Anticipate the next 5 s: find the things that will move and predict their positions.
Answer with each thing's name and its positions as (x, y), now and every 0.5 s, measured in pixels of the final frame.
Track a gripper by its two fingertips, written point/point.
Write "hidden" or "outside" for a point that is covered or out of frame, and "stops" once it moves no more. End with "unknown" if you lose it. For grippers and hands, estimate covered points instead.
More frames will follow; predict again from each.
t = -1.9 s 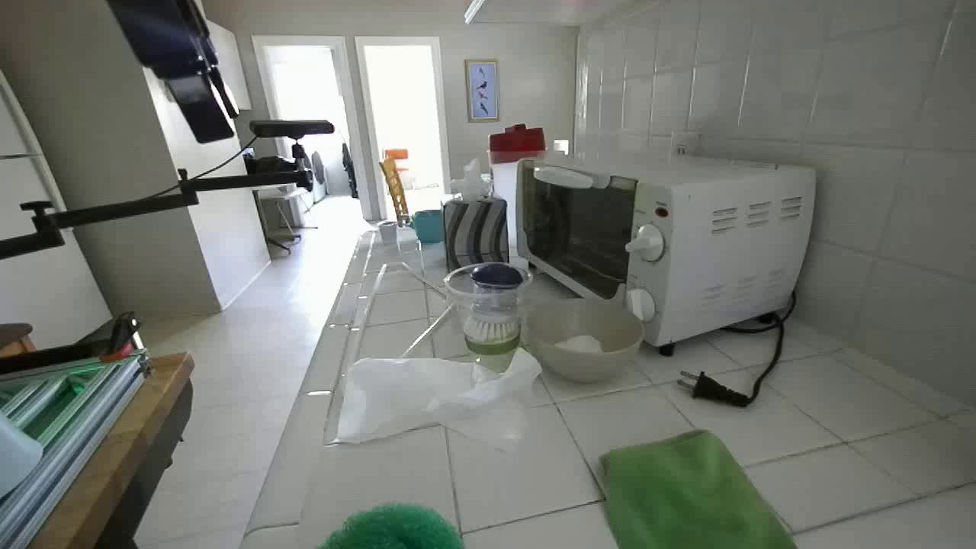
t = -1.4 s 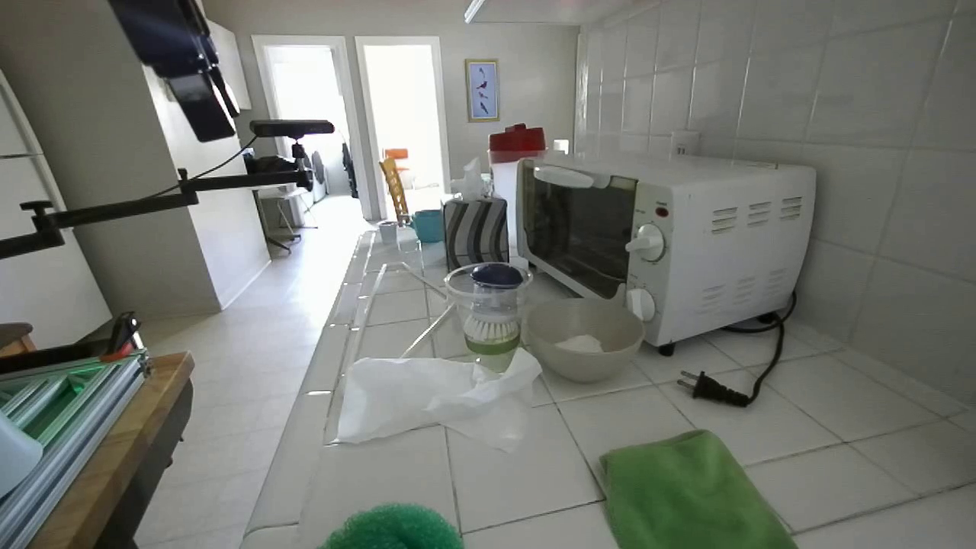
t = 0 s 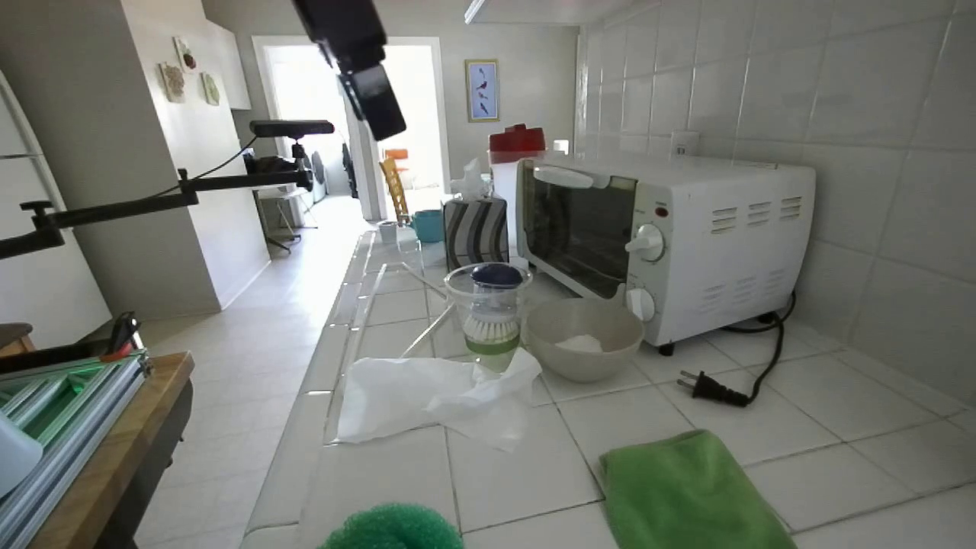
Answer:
gripper: (391, 137)/(371, 121) (478, 164)/(445, 143) (475, 226)/(446, 200) (474, 241)/(447, 212) (483, 242)/(454, 214) (470, 270)/(444, 234) (472, 268)/(444, 234) (486, 281)/(453, 249) (504, 279)/(469, 247) (504, 282)/(469, 249) (508, 287)/(473, 253)

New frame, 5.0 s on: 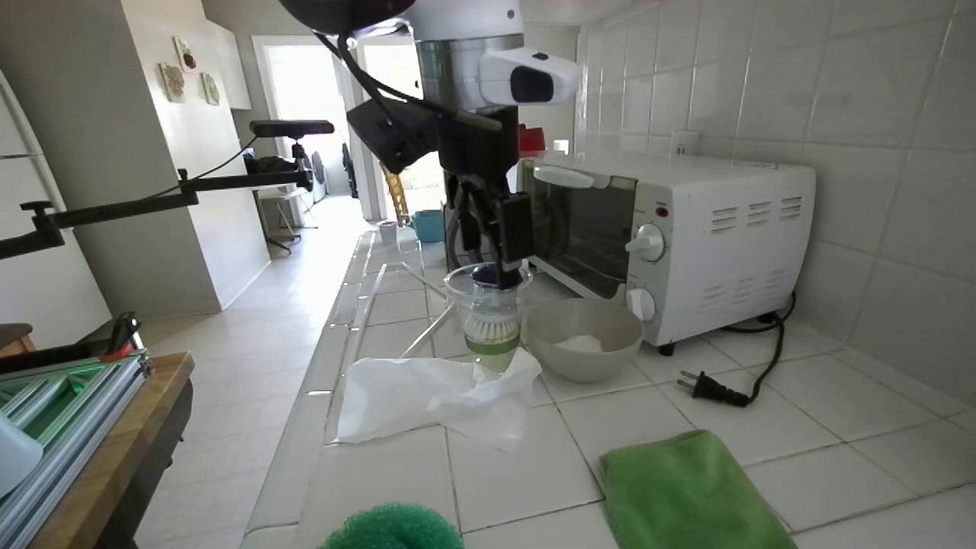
gripper: (508, 287)/(473, 253) (507, 295)/(473, 259) (505, 298)/(474, 265) (505, 298)/(473, 264) (509, 297)/(476, 262) (509, 295)/(481, 265) (508, 295)/(482, 267) (507, 297)/(482, 270) (505, 297)/(484, 274) stops

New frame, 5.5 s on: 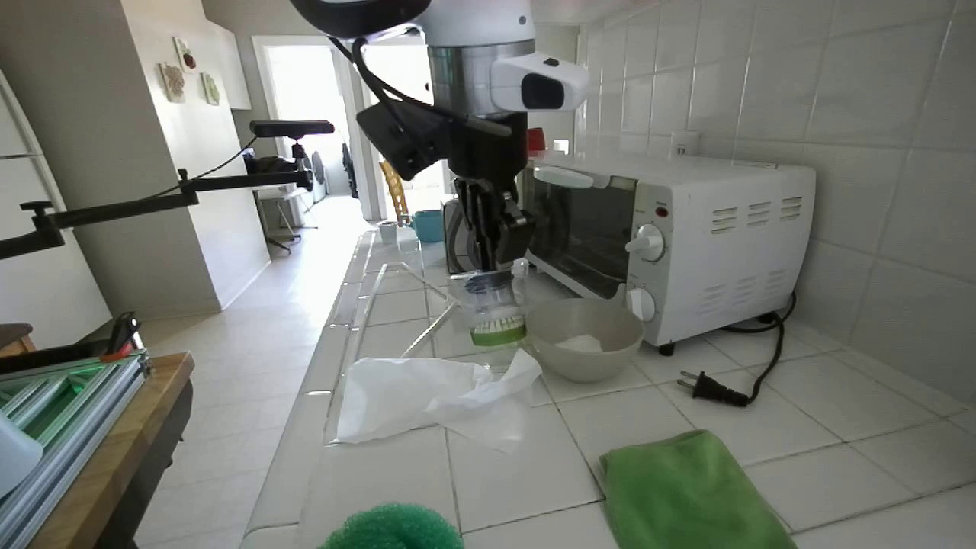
clear plastic cup: (494, 305) (495, 304) (496, 303) (497, 302) (494, 309) (491, 316) (488, 318) (485, 318) (483, 317) stops
gripper: (501, 285)/(491, 274) (505, 279)/(495, 267) (509, 273)/(499, 261) (508, 273)/(499, 260) (500, 285)/(491, 271) (486, 305)/(470, 273) (483, 309)/(466, 273) (479, 301)/(468, 280) (479, 310)/(461, 272) (475, 303)/(465, 282) (471, 298)/(466, 286)

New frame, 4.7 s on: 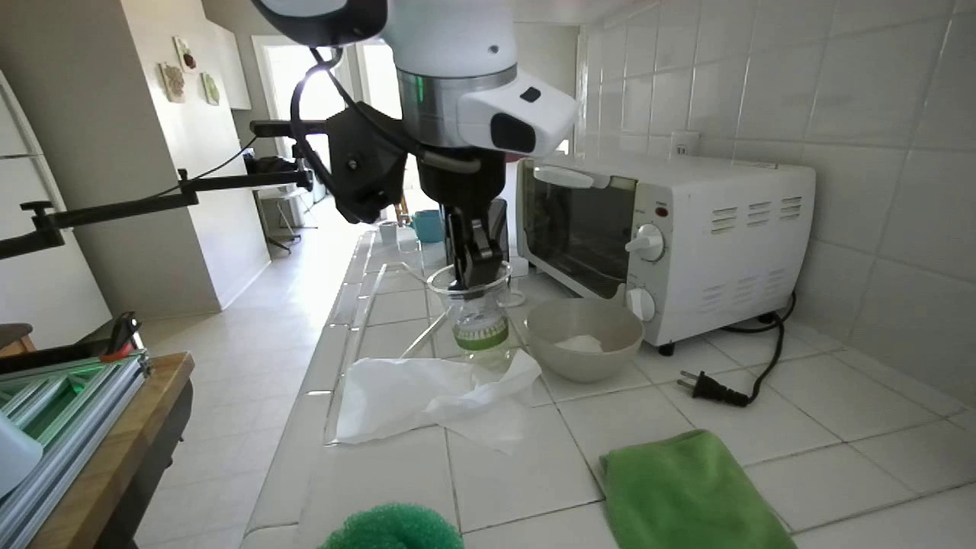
gripper: (473, 300)/(464, 282) (471, 298)/(467, 288) (475, 300)/(465, 278) (483, 273)/(456, 230) (436, 297)/(415, 247) (440, 321)/(419, 269) (509, 331)/(478, 281) (535, 318)/(504, 270) (534, 326)/(504, 279) (529, 333)/(507, 296) (524, 333)/(512, 312)

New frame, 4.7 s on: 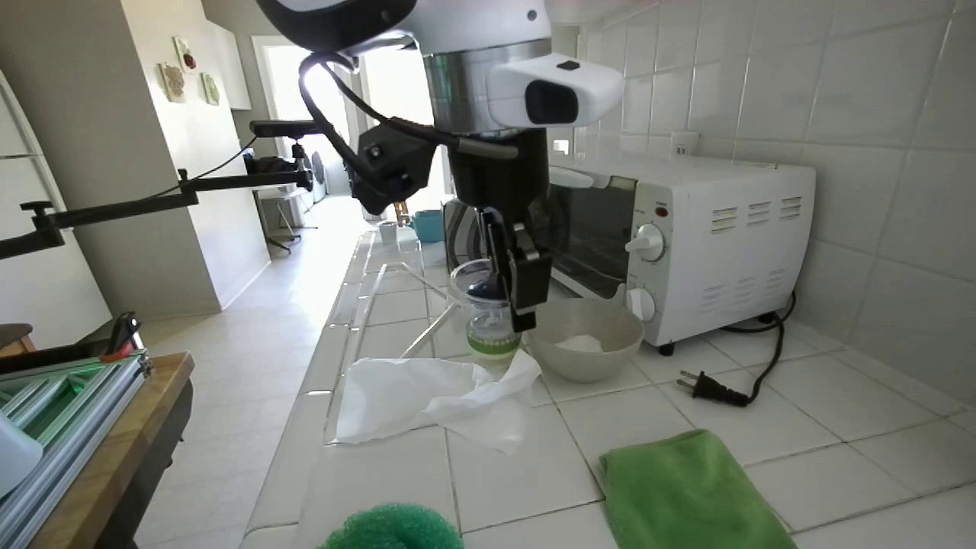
clear plastic cup: (493, 316) (493, 316) (496, 312) (490, 282) (473, 252) (452, 250) (457, 234) (485, 207) (491, 188) (497, 164) (516, 114)
green and navy dish brush: (493, 323) (491, 325) (494, 318) (490, 288) (475, 260) (455, 260) (462, 245) (492, 217) (499, 202) (505, 169) (526, 109)
gripper: (525, 331)/(511, 307) (522, 331)/(514, 317) (521, 314)/(518, 310) (522, 261)/(520, 258) (482, 231)/(480, 229) (456, 207)/(453, 209) (476, 164)/(472, 169) (496, 129)/(493, 136) (496, 123)/(492, 131) (492, 108)/(489, 115) (501, 85)/(499, 91)

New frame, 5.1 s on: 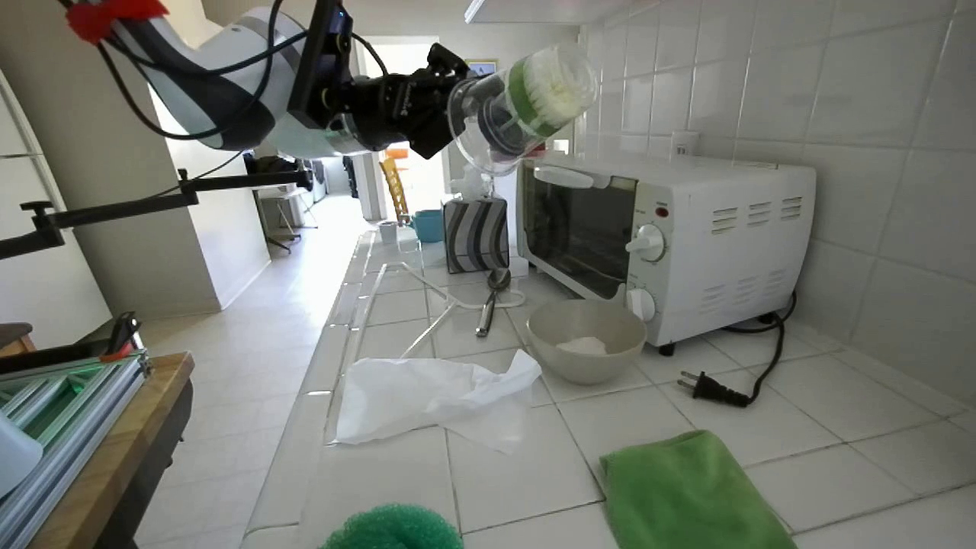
clear plastic cup: (518, 107) (524, 142) (532, 168) (531, 157) (531, 142) (537, 119) (536, 127) (530, 108) (522, 76) (515, 45) (517, 32)
green and navy dish brush: (529, 101) (534, 135) (541, 165) (541, 154) (542, 138) (545, 114) (545, 123) (538, 102) (529, 68) (519, 36) (520, 23)
gripper: (501, 84)/(500, 90) (504, 120)/(504, 125) (513, 141)/(512, 146) (507, 147)/(506, 152) (508, 130)/(508, 134) (507, 113)/(508, 117) (507, 130)/(508, 133) (504, 131)/(504, 135) (489, 77)/(491, 81) (482, 61)/(484, 64) (482, 53)/(485, 56)

